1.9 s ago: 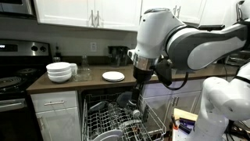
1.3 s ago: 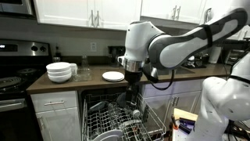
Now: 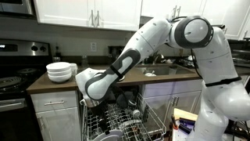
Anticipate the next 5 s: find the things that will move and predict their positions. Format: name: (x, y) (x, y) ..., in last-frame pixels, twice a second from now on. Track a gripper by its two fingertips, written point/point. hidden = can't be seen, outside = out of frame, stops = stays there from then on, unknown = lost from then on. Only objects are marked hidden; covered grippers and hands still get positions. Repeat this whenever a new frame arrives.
small white plate: (106, 139) (106, 139) (106, 139) (107, 139) (106, 139) (107, 138) (110, 134) (114, 129) (115, 123) (114, 116) (112, 108)
gripper: (106, 122)/(108, 133) (107, 124)/(108, 134) (106, 127)/(106, 137) (107, 131)/(107, 136) (107, 132)/(107, 134) (107, 132)/(107, 132) (110, 128)/(110, 129) (114, 122)/(114, 123) (114, 117)/(114, 117) (112, 112)/(112, 112) (112, 107)/(112, 107)

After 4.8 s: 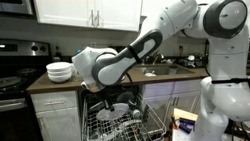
small white plate: (113, 112) (111, 103) (112, 96) hidden hidden hidden hidden hidden hidden hidden hidden
gripper: (112, 109)/(113, 110) (112, 102)/(112, 103) (112, 96)/(112, 97) (113, 92)/(113, 93) (114, 90)/(114, 91) (114, 91)/(114, 92) (115, 86)/(115, 87) (117, 78)/(117, 79) (117, 78)/(117, 79) (117, 84)/(116, 85) (116, 83)/(116, 84)

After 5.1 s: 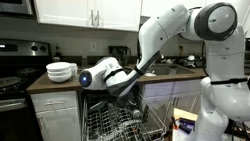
gripper: (116, 83)/(116, 83) (115, 76)/(115, 77) (115, 74)/(115, 75) (113, 74)/(113, 75) (113, 75)/(113, 75) (112, 75)/(112, 76) (112, 74)/(112, 75) (112, 74)/(112, 76) (113, 76)/(113, 77) (113, 76)/(113, 79) (113, 75)/(113, 79)

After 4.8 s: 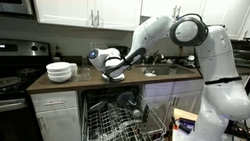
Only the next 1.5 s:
gripper: (113, 75)/(113, 79) (113, 76)/(113, 80) (113, 75)/(112, 82) (110, 73)/(109, 83)

